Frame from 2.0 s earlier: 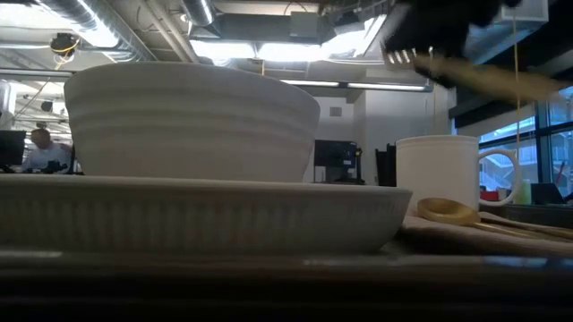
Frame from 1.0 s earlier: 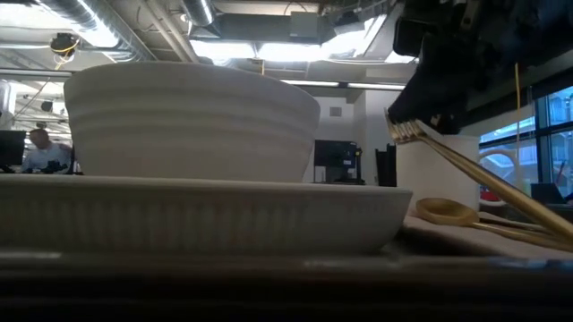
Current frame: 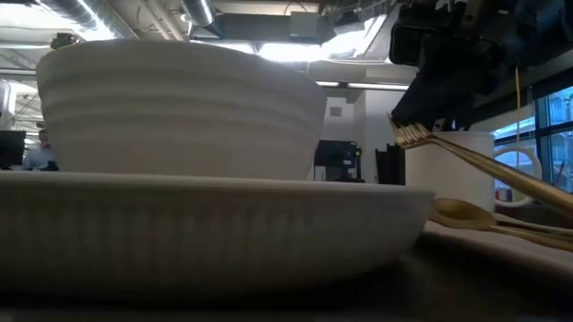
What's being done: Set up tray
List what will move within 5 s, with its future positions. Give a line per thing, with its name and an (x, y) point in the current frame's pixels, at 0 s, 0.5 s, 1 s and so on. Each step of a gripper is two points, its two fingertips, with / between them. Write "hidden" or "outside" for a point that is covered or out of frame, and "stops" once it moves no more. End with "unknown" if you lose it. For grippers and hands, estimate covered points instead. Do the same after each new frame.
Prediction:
gold fork: (491, 167) (492, 177) (492, 183) (489, 182) (491, 182) (491, 182) (489, 182) (489, 182) (489, 215) (489, 234) (489, 234)
robot's left gripper: outside outside outside (214, 0)/outside stops
robot's right gripper: (397, 119)/(397, 120) (403, 127)/(403, 129) (396, 151)/(396, 152) (393, 143)/(392, 145) (395, 142)/(394, 149) (396, 141)/(394, 150) (397, 143)/(392, 150) (396, 141)/(389, 146) (395, 138)/(384, 147) (379, 111)/(370, 128) outside

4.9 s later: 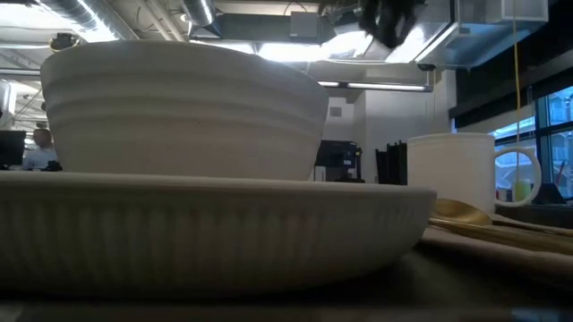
white ribbed bowl: (184, 138) (184, 138) (184, 138) (184, 138) (184, 138) (184, 138) (184, 138) (173, 136) (165, 134) stops
white fluted plate: (200, 234) (200, 234) (200, 234) (200, 234) (200, 234) (200, 234) (200, 234) (194, 236) (189, 238) stops
robot's left gripper: outside (203, 11)/outside (204, 22)/(204, 14) (208, 33)/(207, 27) (208, 33)/(208, 27) stops
robot's right gripper: outside outside (414, 69)/(444, 98) (431, 152)/(446, 160) (423, 145)/(469, 171) (446, 164)/(485, 179) (439, 219)/(472, 227) (441, 245)/(456, 248) (463, 251)/(467, 252) (458, 249)/(461, 250) (456, 249)/(461, 250)

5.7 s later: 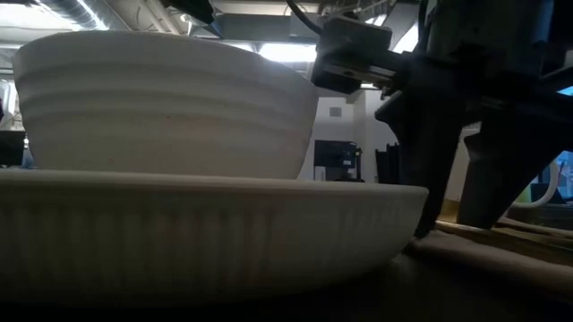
robot's left gripper: (211, 30)/(211, 24) (211, 30)/(211, 24) (189, 8)/outside (176, 3)/outside (162, 35)/(165, 25) (163, 87)/(167, 78) (162, 116)/(167, 109) (157, 124)/(163, 118) stops
robot's right gripper: (432, 243)/(470, 253) (430, 181)/(476, 190) outside outside outside (444, 18)/(441, 23) (442, 44)/(439, 49) (445, 57)/(443, 61) (439, 78)/(437, 82) stops

